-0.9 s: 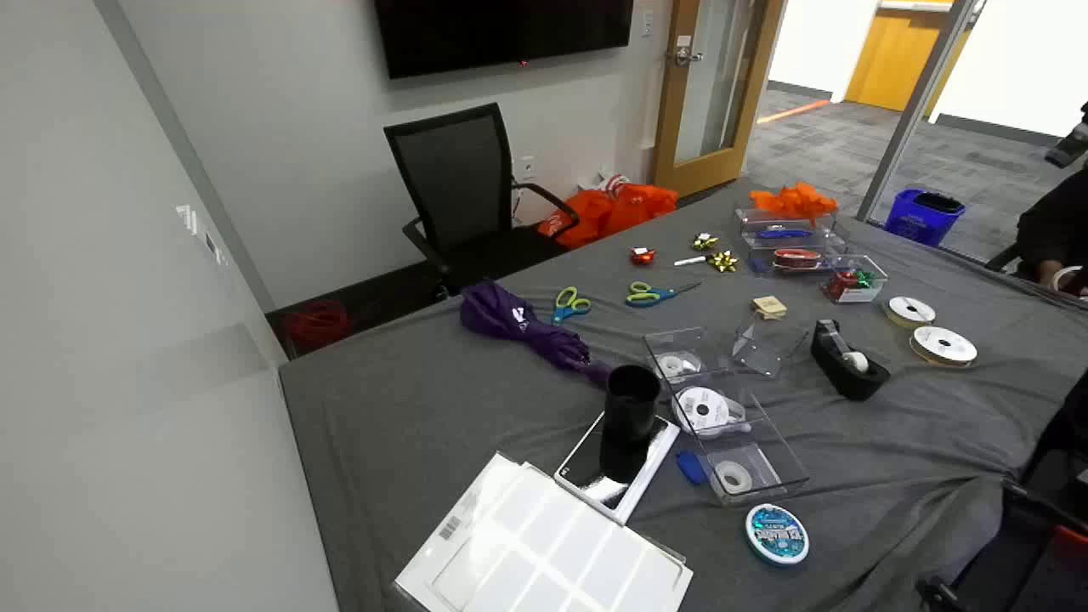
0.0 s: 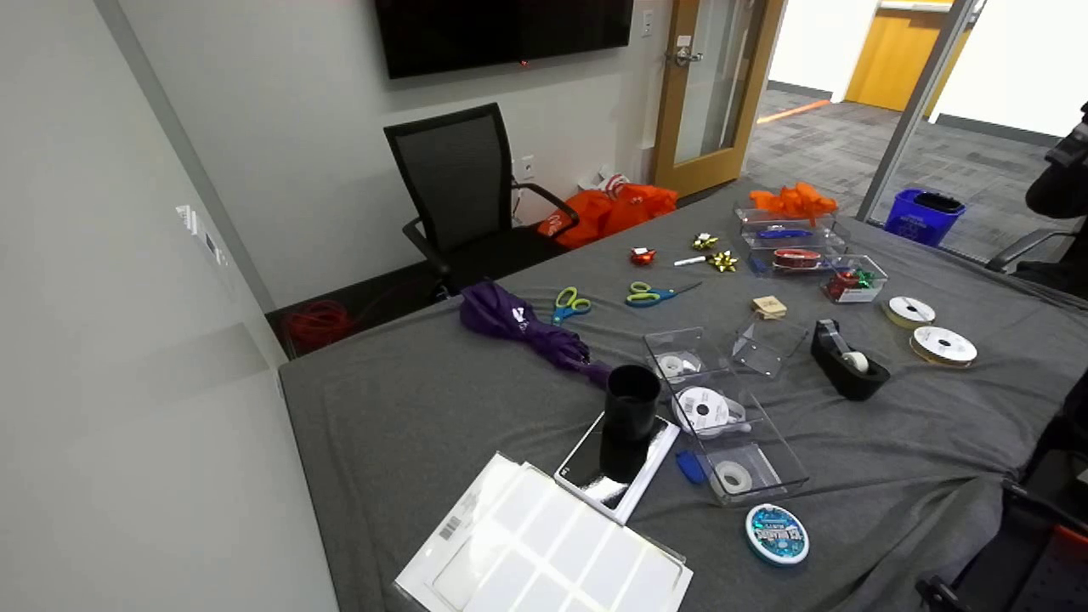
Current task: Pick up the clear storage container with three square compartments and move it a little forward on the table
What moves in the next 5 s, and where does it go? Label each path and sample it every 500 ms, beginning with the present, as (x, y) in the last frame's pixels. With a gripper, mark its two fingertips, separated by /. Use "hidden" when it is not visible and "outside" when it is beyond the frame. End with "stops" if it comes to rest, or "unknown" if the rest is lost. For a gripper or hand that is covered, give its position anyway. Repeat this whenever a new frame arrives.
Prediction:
gripper: outside/(1058, 159) outside/(1058, 159) (1068, 186)/(1031, 187) (994, 241)/(961, 247) (977, 251)/(945, 258) (918, 283)/(876, 288) (830, 371)/(779, 374) (804, 398)/(754, 405) (802, 400)/(753, 408) (811, 422)/(764, 436) (813, 446)/(771, 461)

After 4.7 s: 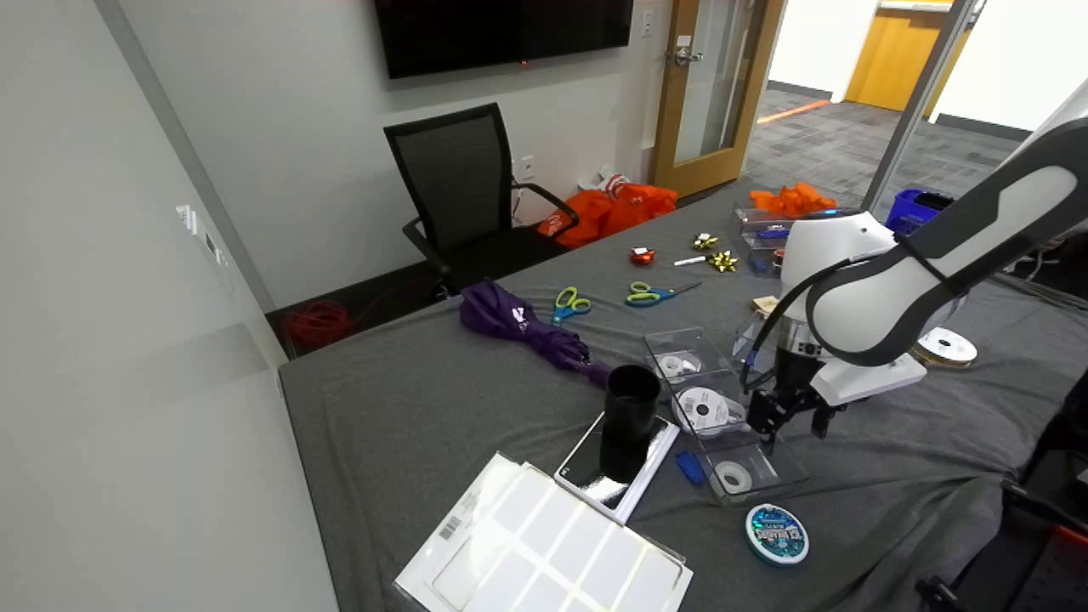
clear three-compartment container: (716, 411) (717, 411) (719, 410) (713, 407) (708, 396) (700, 369) (708, 359) (707, 351) (700, 345) (694, 345) (688, 353)
gripper: (814, 433)/(768, 447) (806, 451)/(772, 463) (789, 457)/(780, 461) (781, 452)/(778, 453) (778, 439)/(775, 440) (759, 393)/(757, 394) (774, 375)/(771, 376) (776, 357)/(775, 358) (770, 351)/(768, 352) (750, 357)/(748, 358) (749, 347)/(729, 354)

